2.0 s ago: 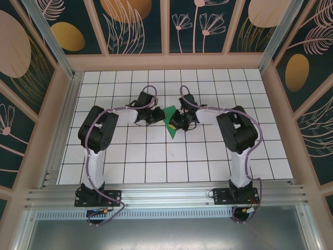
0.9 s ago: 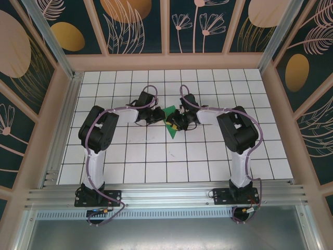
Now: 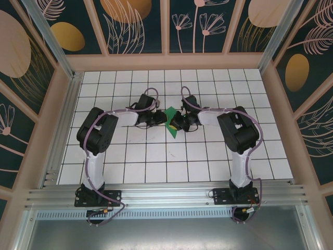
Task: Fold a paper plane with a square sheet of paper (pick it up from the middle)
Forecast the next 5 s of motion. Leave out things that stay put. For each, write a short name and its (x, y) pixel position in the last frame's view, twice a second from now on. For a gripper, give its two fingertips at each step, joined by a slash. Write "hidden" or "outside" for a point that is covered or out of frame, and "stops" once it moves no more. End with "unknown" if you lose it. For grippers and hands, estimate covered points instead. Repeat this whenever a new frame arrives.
robot's left gripper: (164, 121)/(167, 121) (159, 117)/(163, 116) (164, 124)/(166, 123) stops
robot's right gripper: (171, 126)/(171, 126) (171, 126)/(171, 126) (171, 126)/(171, 126) (171, 126)/(171, 126) (171, 126)/(171, 126) (170, 126)/(171, 126) (173, 131)/(173, 131) (173, 135)/(173, 135) stops

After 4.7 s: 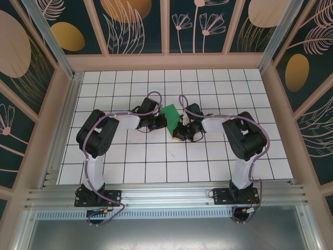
robot's right gripper: (173, 137)/(173, 137) (175, 125)/(175, 125) (173, 128)/(174, 128) (174, 129)/(174, 130) (174, 129)/(174, 130) (173, 129)/(174, 129) (173, 121)/(174, 122) (175, 122)/(175, 123) (176, 116)/(176, 116) (180, 107)/(181, 107) (175, 117)/(176, 117)

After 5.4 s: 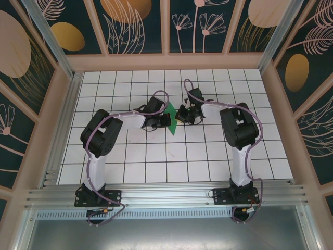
robot's left gripper: (168, 123)/(169, 123) (168, 126)/(170, 125) (175, 133)/(175, 132) (174, 133)/(174, 133) (174, 134)/(174, 133) (174, 133)/(174, 133) (174, 134)/(174, 134) (173, 134)/(174, 134) (173, 134)/(174, 134) (168, 135)/(170, 134) (159, 126)/(165, 124)
robot's right gripper: (176, 119)/(176, 119) (179, 123)/(179, 123) (179, 123)/(179, 123) (178, 121)/(178, 121) (177, 129)/(177, 129) (177, 129)/(177, 130) (176, 129)/(177, 129) (177, 126)/(177, 126) (180, 119)/(180, 119) (187, 102)/(191, 105) (178, 115)/(184, 118)

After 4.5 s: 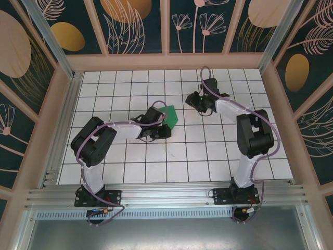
green folded paper: (168, 119) (167, 119) (167, 119) (169, 121) (180, 127) (185, 130) (185, 130) (184, 131) stops
robot's left gripper: (168, 135)/(170, 134) (158, 126)/(165, 124) (148, 126)/(157, 122) (146, 128)/(157, 123) (162, 134)/(174, 136) (173, 136)/(179, 140) (175, 139)/(179, 142) (175, 140)/(178, 142) (177, 141)/(177, 142) (175, 141)/(175, 141) (174, 139)/(175, 139)
robot's right gripper: (187, 102)/(191, 105) (177, 115)/(184, 118) (171, 119)/(174, 120) (175, 124)/(175, 124) (185, 129)/(185, 130) (187, 132)/(188, 132) (186, 132)/(186, 132) (184, 132)/(185, 133) (183, 124)/(189, 131) (186, 125)/(194, 131) (183, 131)/(188, 134)

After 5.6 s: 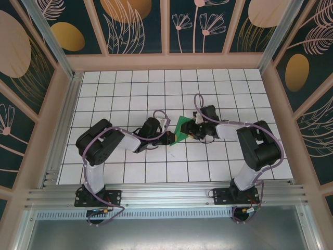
robot's left gripper: (176, 138)/(176, 138) (175, 137)/(175, 137) (174, 137)/(175, 137) (173, 137)/(175, 136) (168, 135)/(172, 133) (172, 131)/(174, 131) (174, 133)/(175, 133) (173, 135)/(173, 135) stops

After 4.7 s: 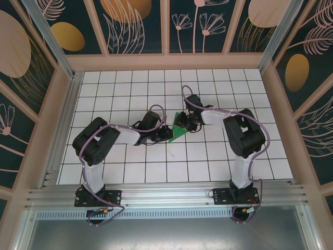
robot's left gripper: (173, 136)/(173, 135) (172, 136)/(173, 136) (172, 136)/(173, 136) (172, 136)/(173, 136) (170, 129)/(170, 129) (166, 130)/(167, 130) (171, 131)/(171, 131) (173, 136)/(173, 136) stops

